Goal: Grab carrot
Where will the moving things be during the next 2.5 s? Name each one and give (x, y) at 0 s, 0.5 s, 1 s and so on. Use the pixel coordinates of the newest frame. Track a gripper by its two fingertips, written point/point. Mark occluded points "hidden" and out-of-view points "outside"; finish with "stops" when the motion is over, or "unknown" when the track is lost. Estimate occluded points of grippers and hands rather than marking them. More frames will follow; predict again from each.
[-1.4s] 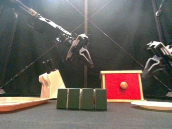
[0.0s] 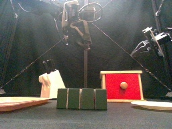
left gripper: (86, 50)/(89, 50) (83, 67)/(88, 66) (78, 82)/(86, 81) (73, 93)/(85, 90) (72, 99)/(83, 97) (73, 100)/(81, 99)

